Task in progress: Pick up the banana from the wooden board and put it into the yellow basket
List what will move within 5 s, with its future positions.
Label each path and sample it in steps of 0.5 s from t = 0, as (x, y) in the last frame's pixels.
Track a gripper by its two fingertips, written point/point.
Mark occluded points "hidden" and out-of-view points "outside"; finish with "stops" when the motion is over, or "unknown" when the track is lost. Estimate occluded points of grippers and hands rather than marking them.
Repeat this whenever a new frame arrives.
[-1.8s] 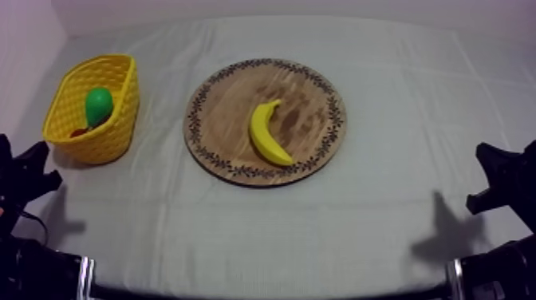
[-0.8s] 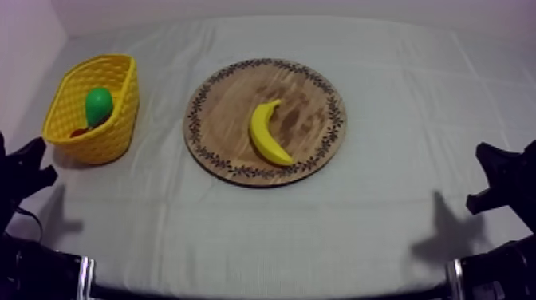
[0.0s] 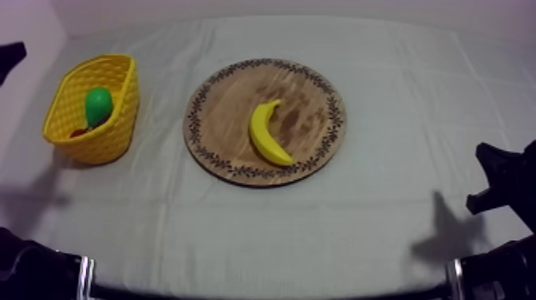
robot's left gripper: (22, 50)/(22, 50) outside outside outside outside (246, 33)/(246, 33) (219, 34)/(274, 36) (210, 52)/(270, 55) (211, 94)/(266, 102) (222, 115)/(272, 124) (229, 128)/(274, 138)

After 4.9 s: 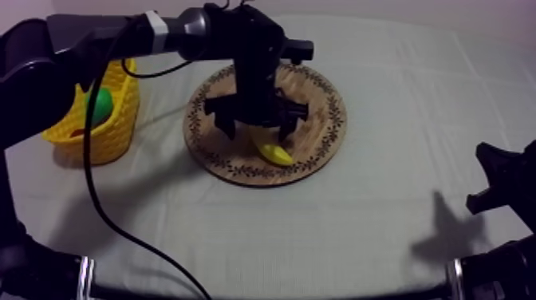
yellow banana: (264, 134) (259, 124) (254, 113) (250, 103) (178, 61) (107, 19) (80, 29) (75, 55) (78, 81) (85, 101) (92, 120)
robot's left gripper: (229, 125)/(274, 135) (238, 131)/(275, 140) (248, 127)/(267, 132) (236, 95)/(255, 99) (177, 66)/(198, 70) (102, 15)/(122, 15) (68, 33)/(86, 31) (63, 62)/(80, 61) (66, 85)/(82, 83) (57, 77)/(93, 70) (59, 62)/(96, 55)

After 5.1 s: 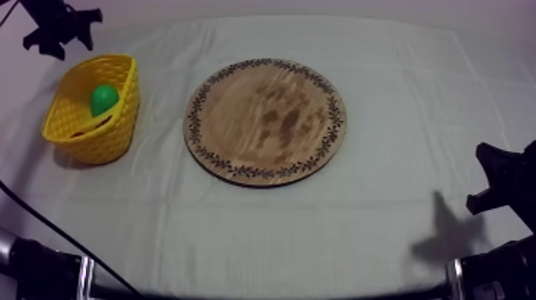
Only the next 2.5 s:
robot's left gripper: (60, 56)/(91, 49) (53, 9)/(54, 9) outside outside (17, 115)/(17, 115) (40, 143)/(40, 143)

